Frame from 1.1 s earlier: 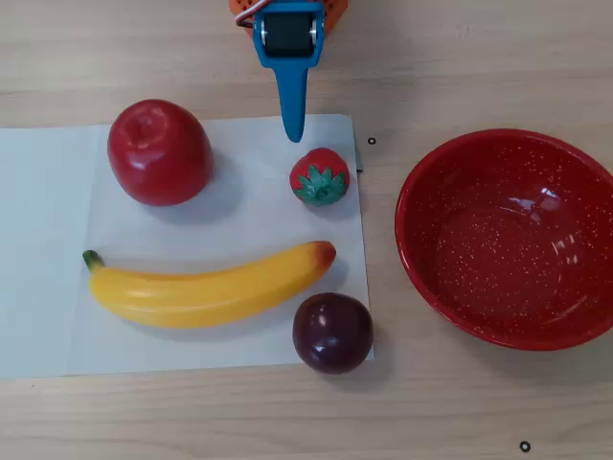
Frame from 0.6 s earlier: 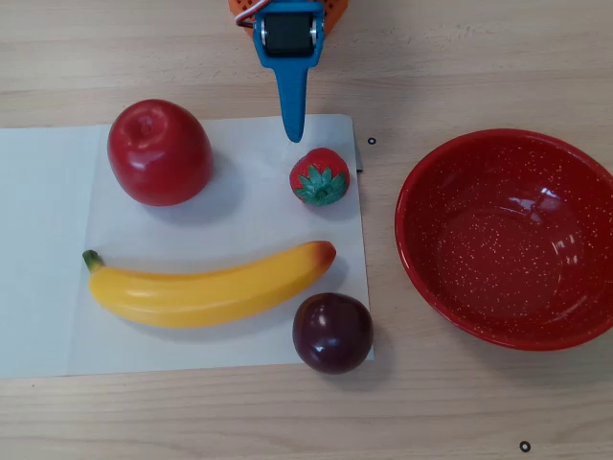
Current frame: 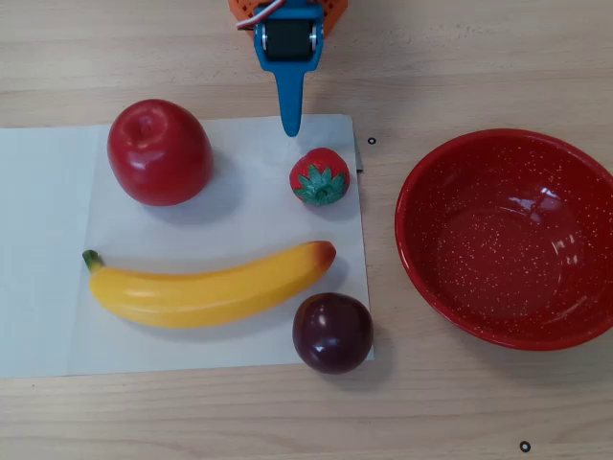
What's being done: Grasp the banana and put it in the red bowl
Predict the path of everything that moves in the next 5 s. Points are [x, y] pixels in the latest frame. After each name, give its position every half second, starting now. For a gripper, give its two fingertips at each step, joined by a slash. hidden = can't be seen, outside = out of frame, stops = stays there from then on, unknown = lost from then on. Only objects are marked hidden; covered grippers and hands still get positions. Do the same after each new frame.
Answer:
yellow banana: [211, 292] [211, 292] [211, 292] [211, 292] [211, 292] [211, 292] [211, 292] [211, 292] [211, 285] [210, 280] [209, 247]
blue robot gripper: [292, 134]/[292, 125] [287, 82]/[287, 75] [252, 97]/[252, 88] [233, 153]/[235, 142] [213, 271]/[217, 211] [213, 350]/[218, 236] [223, 368]/[223, 248] [225, 358]/[222, 250] [226, 333]/[222, 252] [220, 329]/[219, 259] [219, 299]/[218, 228]

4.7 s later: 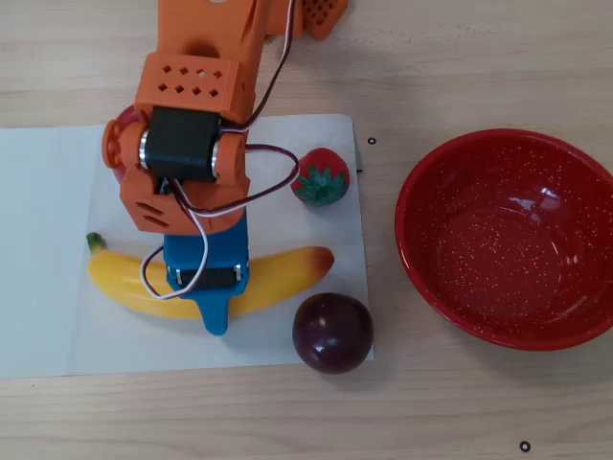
yellow banana: [210, 285] [209, 222] [238, 149] [437, 90] [509, 159] [542, 208] [541, 220] [534, 227] stops
blue robot gripper: [217, 333]/[216, 264] [221, 277]/[219, 204] [262, 207]/[257, 133] [504, 128]/[450, 59] [572, 188]/[516, 129] [593, 233]/[520, 184] [513, 206]/[485, 185] [428, 114]/[419, 104] [350, 62]/[347, 56] [297, 85]/[296, 77] [288, 140]/[288, 128]

